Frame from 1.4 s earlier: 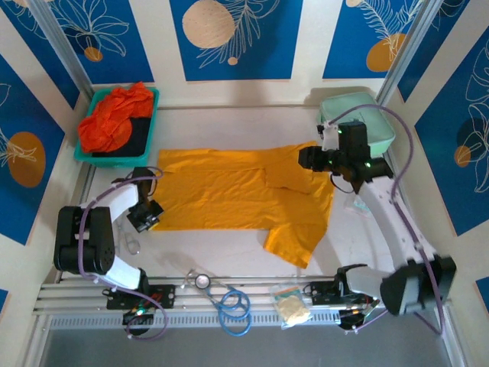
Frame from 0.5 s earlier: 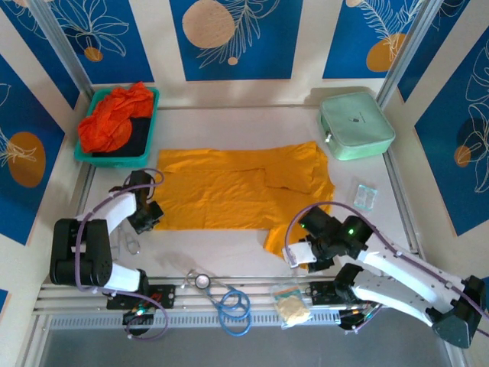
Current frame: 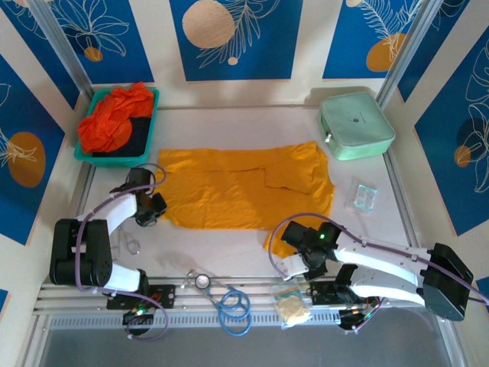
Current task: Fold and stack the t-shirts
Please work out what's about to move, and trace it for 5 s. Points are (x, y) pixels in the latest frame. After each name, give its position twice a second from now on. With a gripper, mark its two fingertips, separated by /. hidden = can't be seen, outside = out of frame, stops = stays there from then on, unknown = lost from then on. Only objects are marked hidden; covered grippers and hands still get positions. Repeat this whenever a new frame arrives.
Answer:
orange-yellow t-shirt: (251, 194) (252, 194) (252, 194) (252, 193) (250, 192) (249, 187) (248, 181) (247, 178) stops
robot's left gripper: (160, 214)/(161, 214) (160, 212)/(161, 211) (161, 210)/(161, 209) (161, 212)/(161, 211) (152, 221)/(152, 221) (150, 207)/(151, 207) (154, 196)/(154, 195) (154, 190)/(154, 189) (154, 186)/(154, 186) (153, 186)/(155, 185) (147, 189)/(162, 182)
robot's right gripper: (310, 274)/(304, 262) (307, 272)/(303, 263) (303, 261)/(303, 261) (313, 247)/(313, 247) (316, 237)/(316, 236) (305, 191)/(305, 191) (296, 160)/(296, 160) (299, 155)/(299, 155) (305, 152)/(305, 152) (306, 149)/(306, 149) (294, 148)/(294, 148)

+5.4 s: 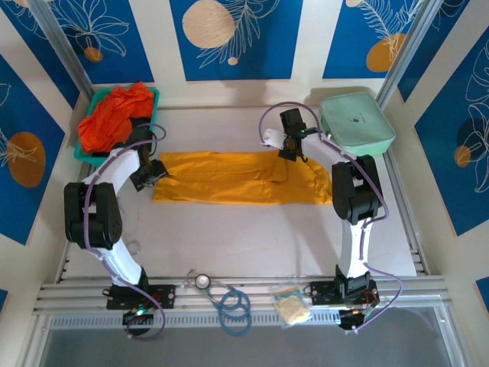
robot's left gripper: (146, 186)/(162, 178) (145, 186)/(165, 176) (144, 176)/(168, 164) (143, 177)/(168, 166) (143, 180)/(168, 170) (144, 181)/(169, 171) (147, 181)/(172, 172) (184, 168)/(185, 168) (185, 164)/(186, 164) (180, 174)/(184, 174) (182, 187)/(186, 186)
robot's right gripper: (288, 147)/(288, 147) (287, 145)/(287, 145) (290, 144)/(296, 139) (276, 170)/(297, 175) (276, 173)/(286, 176) (269, 161)/(274, 163) (263, 150)/(268, 151) (297, 163)/(298, 163) (302, 172)/(302, 172) (293, 188)/(294, 188) (293, 177)/(293, 177)

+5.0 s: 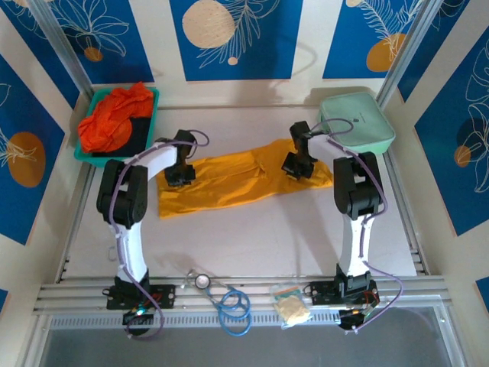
orange-yellow t-shirt: (245, 177) (236, 183) (246, 190) (246, 190) (247, 190) (249, 189) (251, 187) stops
robot's left gripper: (182, 186)/(186, 186) (197, 220)/(201, 220) (231, 234)/(236, 234) (220, 221)/(228, 220) (216, 234)/(223, 233) (229, 239)/(235, 236) (230, 237)/(239, 234) (225, 164)/(254, 172) (223, 162)/(241, 190) (220, 218)/(214, 242) (229, 242)/(218, 260)
robot's right gripper: (293, 177)/(293, 177) (284, 150)/(284, 150) (270, 141)/(271, 141) (283, 155)/(284, 155) (277, 176)/(277, 176) (275, 165)/(275, 165) (276, 164)/(276, 164) (295, 110)/(298, 110) (288, 170)/(314, 153) (288, 257)/(283, 228) (279, 265)/(273, 247)

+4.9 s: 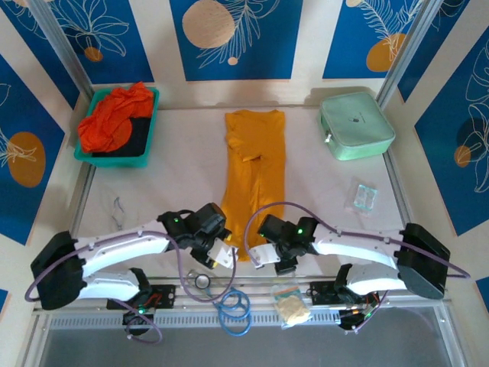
orange-yellow t-shirt: (253, 187) (253, 187) (254, 187) (256, 190) (257, 180) (254, 166) stops
robot's left gripper: (227, 241)/(217, 260) (227, 248)/(218, 263) (226, 252)/(219, 261) (222, 255)/(222, 255) (227, 231)/(227, 231) (226, 188)/(226, 189) (232, 171)/(232, 171) (232, 165)/(231, 173) (225, 134)/(230, 151) (214, 142)/(218, 160) (222, 192)/(212, 208)
robot's right gripper: (279, 266)/(273, 248) (283, 264)/(278, 248) (283, 263)/(280, 253) (281, 257)/(281, 257) (283, 243)/(283, 242) (282, 192)/(282, 192) (283, 171)/(283, 170) (281, 169)/(282, 168) (283, 160)/(290, 152) (286, 174)/(289, 161) (282, 207)/(277, 193)

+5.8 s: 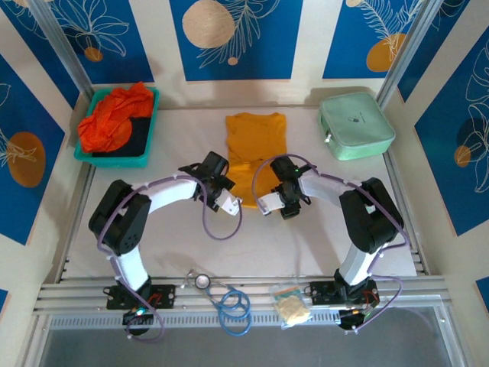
orange-yellow t-shirt: (255, 162) (256, 163) (258, 164) (258, 164) (248, 180) (244, 188) (244, 185) (244, 181) stops
robot's left gripper: (231, 190)/(221, 204) (227, 199)/(221, 207) (225, 201)/(225, 202) (224, 201)/(223, 201) (218, 213)/(218, 214) (208, 217)/(208, 217) (205, 179)/(205, 180) (209, 161)/(209, 161) (205, 150)/(209, 165) (176, 113)/(197, 132) (183, 157)/(208, 164)
robot's right gripper: (286, 214)/(279, 200) (286, 214)/(281, 203) (283, 208)/(282, 206) (283, 207)/(282, 207) (283, 215)/(283, 215) (284, 216)/(284, 215) (276, 173)/(276, 172) (272, 160)/(272, 160) (272, 156)/(277, 147) (287, 126)/(301, 121) (279, 169)/(297, 171)

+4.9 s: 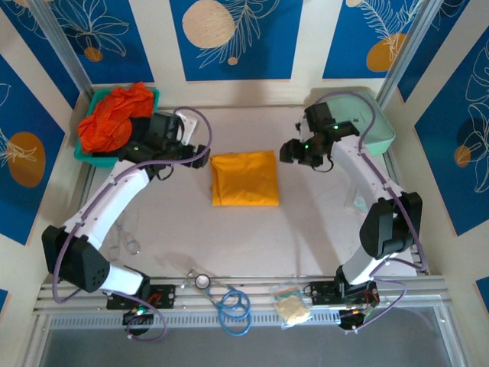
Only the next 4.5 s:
orange-yellow t-shirt: (244, 179) (244, 179) (244, 179) (244, 174) (244, 160) (245, 139) (245, 131) stops
robot's left gripper: (178, 143)/(203, 152) (192, 183)/(217, 187) (206, 185)/(224, 188) (217, 182)/(224, 183) (227, 165)/(227, 165) (225, 140)/(225, 140) (217, 138)/(227, 139) (201, 103)/(225, 107) (172, 95)/(202, 99) (142, 174)/(172, 177)
robot's right gripper: (285, 159)/(300, 161) (271, 180)/(286, 183) (270, 187)/(285, 189) (272, 186)/(276, 187) (272, 163)/(272, 163) (272, 139)/(273, 139) (269, 137)/(276, 139) (279, 117)/(300, 123) (294, 116)/(322, 119) (317, 169)/(344, 172)

